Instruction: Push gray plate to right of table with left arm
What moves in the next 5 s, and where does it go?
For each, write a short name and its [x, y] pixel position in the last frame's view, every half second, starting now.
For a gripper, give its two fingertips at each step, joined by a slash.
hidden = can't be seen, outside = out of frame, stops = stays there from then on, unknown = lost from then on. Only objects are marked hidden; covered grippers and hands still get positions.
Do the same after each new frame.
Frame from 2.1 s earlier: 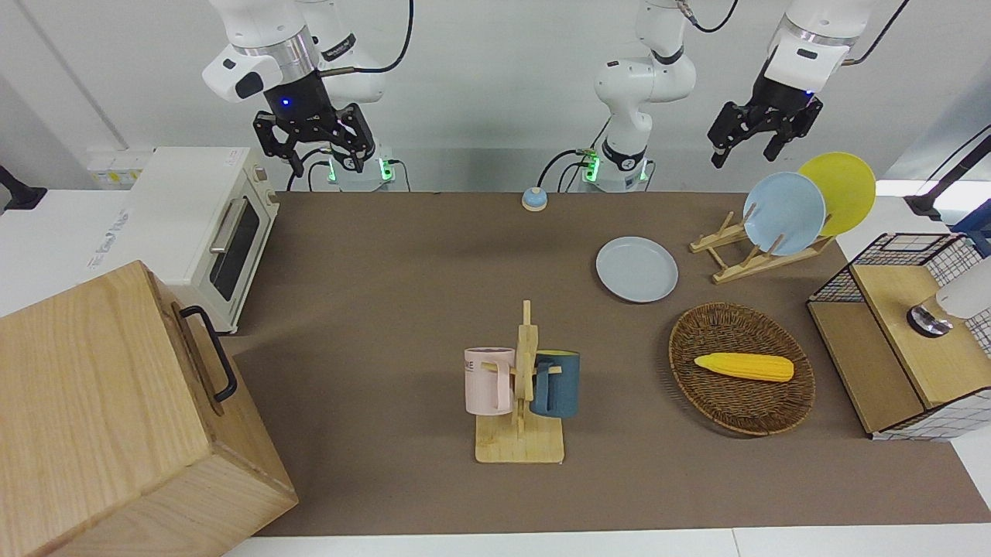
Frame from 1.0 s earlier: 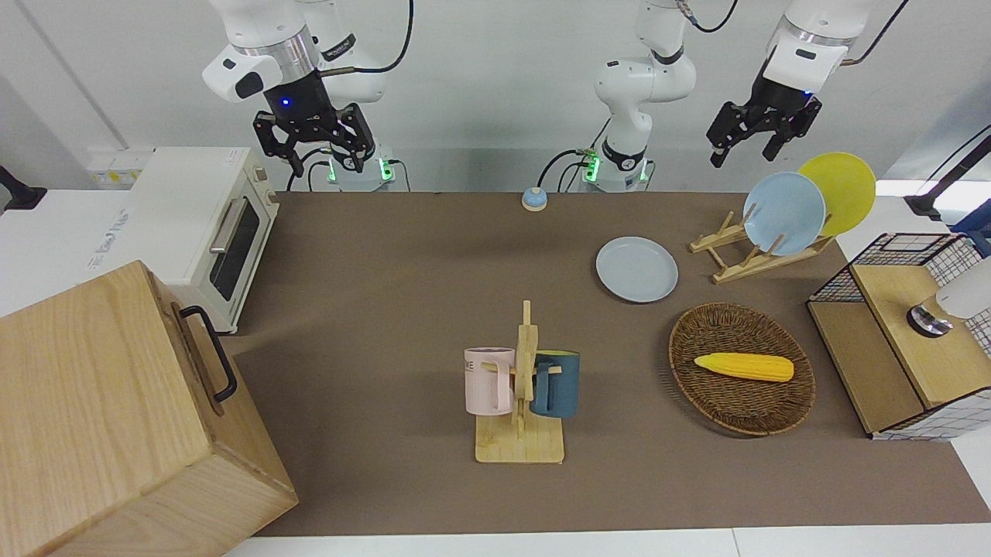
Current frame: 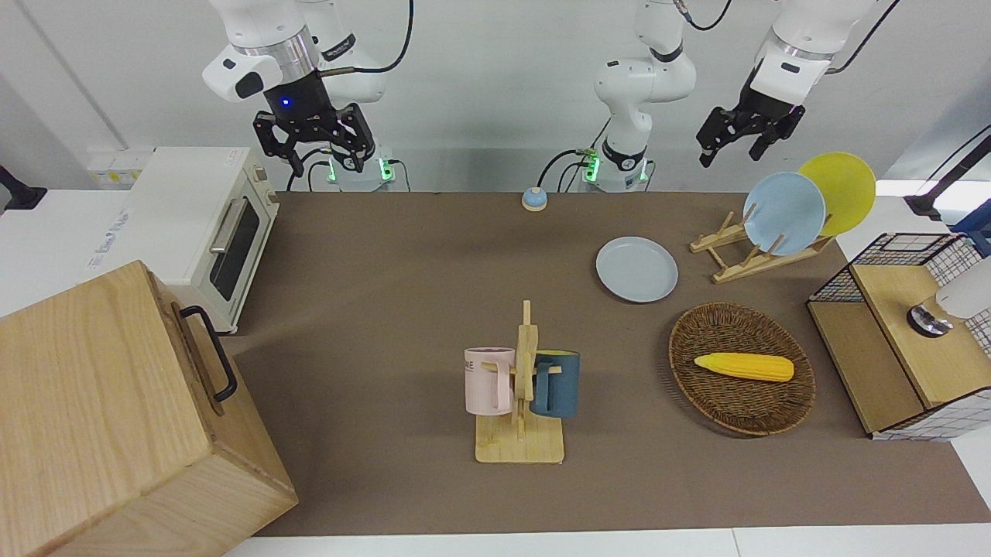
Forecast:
right gripper: [705, 166]/[754, 159] [694, 179]/[741, 173] [680, 201]/[723, 197] [667, 218]/[709, 215] [666, 223]/[706, 220] [655, 239]/[692, 236] [650, 251]/[686, 248] [652, 254]/[685, 251] [653, 258]/[678, 257] [662, 260]/[665, 260] [650, 263]/[653, 263]

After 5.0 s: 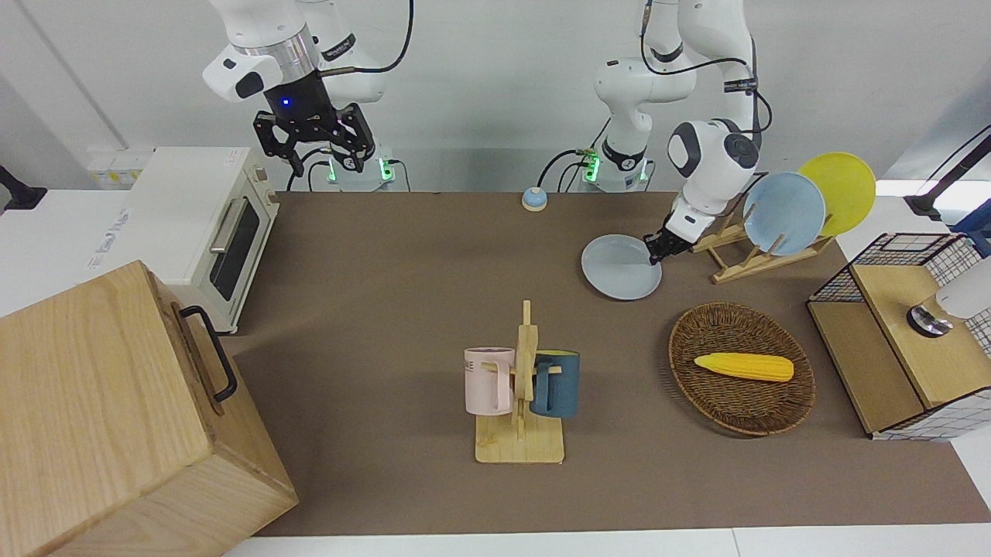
gray plate: [621, 266] [609, 266] [569, 263] [521, 259] [474, 255] [452, 251] [438, 250] [435, 251] stops
right gripper: [650, 263]/[653, 263] [639, 263]/[642, 263] [599, 259]/[602, 259] [552, 253]/[555, 253] [505, 248]/[508, 248] [484, 245]/[489, 244] [481, 242]/[491, 241] [502, 240]/[526, 239] [522, 237]/[561, 237] [570, 217]/[613, 218] [627, 190]/[672, 192]

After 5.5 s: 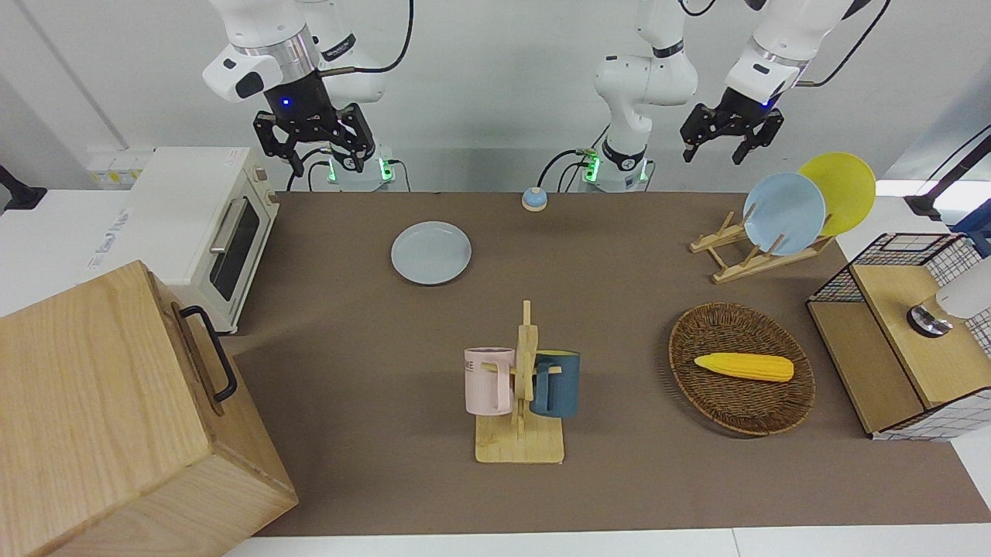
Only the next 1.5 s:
right gripper: [687, 161]/[736, 164] [699, 161]/[748, 162] [711, 161]/[760, 159] [718, 161]/[768, 158]

